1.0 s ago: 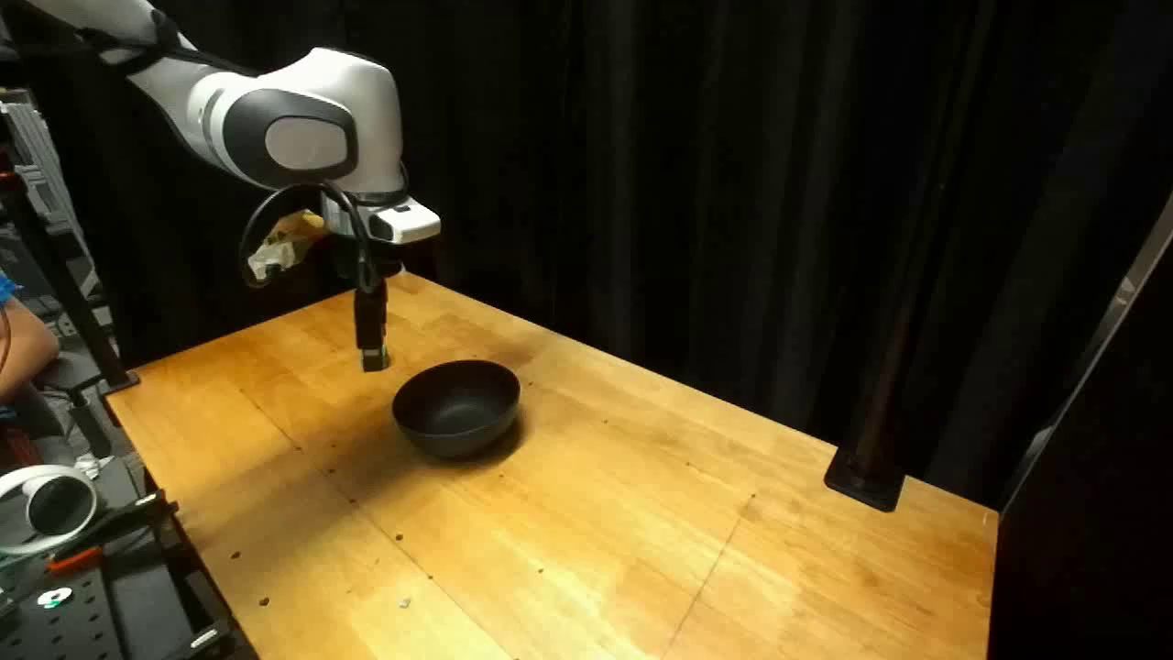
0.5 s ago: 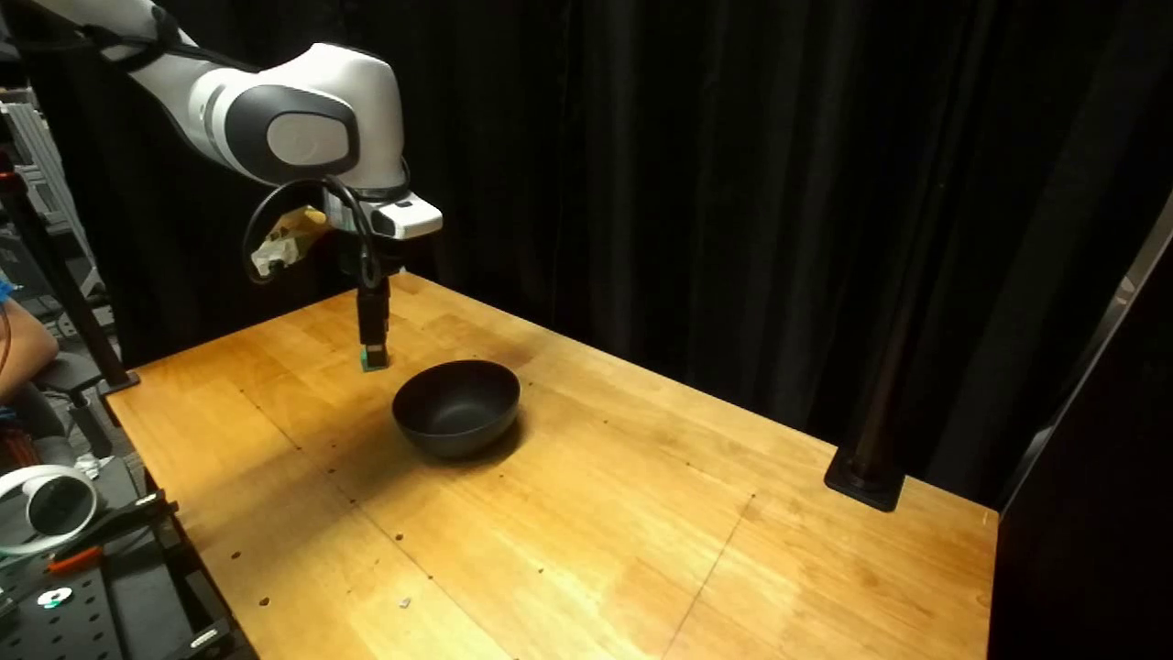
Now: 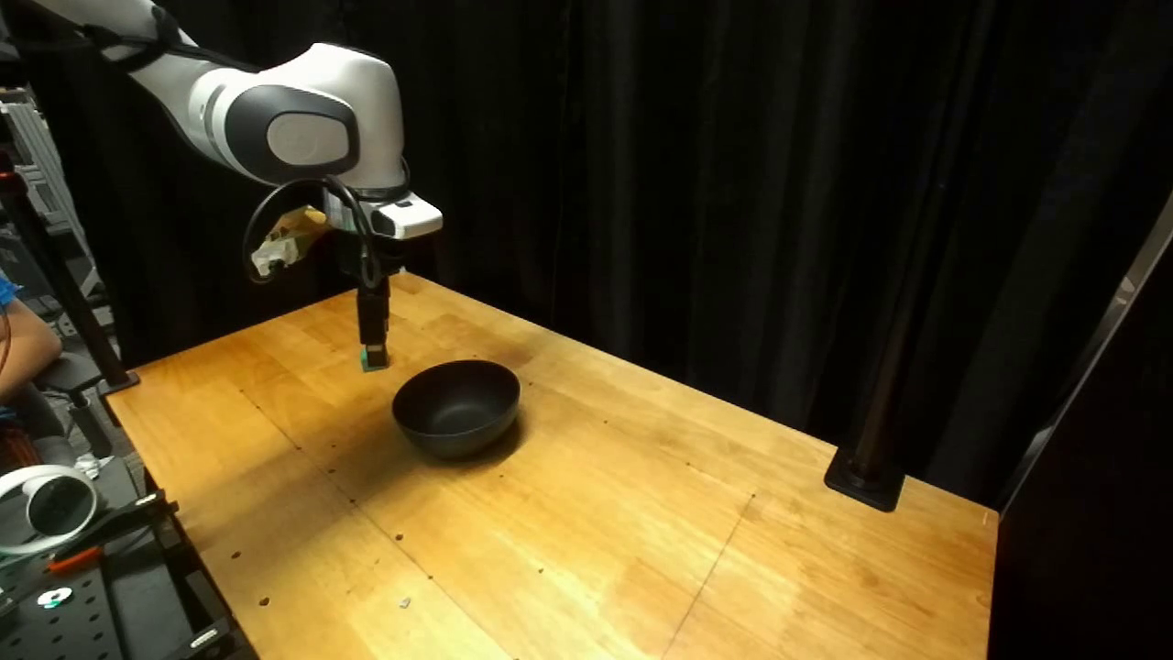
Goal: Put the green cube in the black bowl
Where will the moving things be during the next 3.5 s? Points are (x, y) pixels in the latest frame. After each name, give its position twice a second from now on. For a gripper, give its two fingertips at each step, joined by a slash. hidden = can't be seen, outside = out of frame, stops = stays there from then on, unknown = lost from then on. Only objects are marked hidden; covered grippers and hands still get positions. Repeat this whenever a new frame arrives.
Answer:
green cube: (374, 358) (374, 358) (374, 358) (374, 358) (371, 361) (385, 352) (433, 345) (464, 350)
gripper: (380, 366)/(382, 334) (376, 362)/(378, 329) (342, 357)/(337, 327) (360, 364)/(348, 342) (389, 368)/(382, 358) (384, 367)/(380, 361) (451, 345)/(449, 340) (483, 367)/(483, 356)

